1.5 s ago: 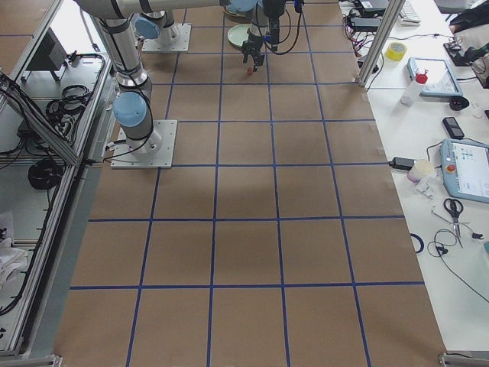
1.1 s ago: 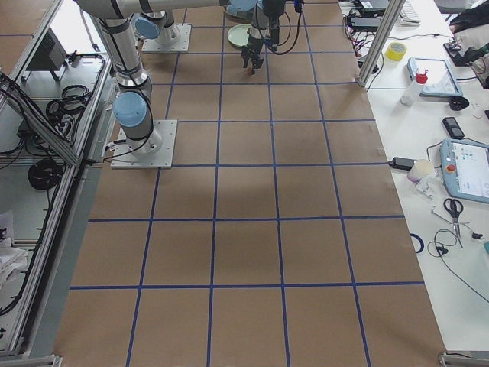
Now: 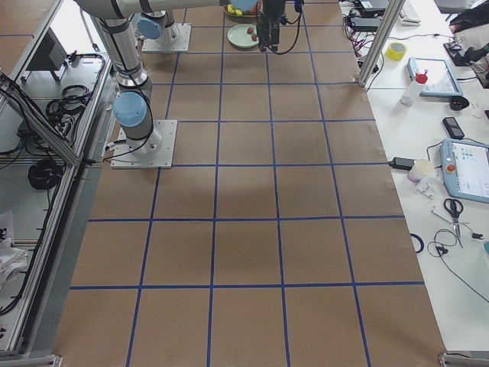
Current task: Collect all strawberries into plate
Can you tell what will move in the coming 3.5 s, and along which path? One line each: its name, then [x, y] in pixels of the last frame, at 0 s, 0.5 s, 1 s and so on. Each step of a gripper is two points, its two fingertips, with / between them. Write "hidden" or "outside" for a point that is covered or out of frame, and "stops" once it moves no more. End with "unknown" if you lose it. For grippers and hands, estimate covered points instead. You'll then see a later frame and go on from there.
red strawberry: [263, 49] [256, 41] [249, 38] [242, 38] [235, 38] stops
robot's left gripper: [260, 48]/[263, 51] [252, 37]/[254, 41] [249, 31]/[250, 35] [248, 22]/[252, 31] outside/[269, 6] outside outside outside

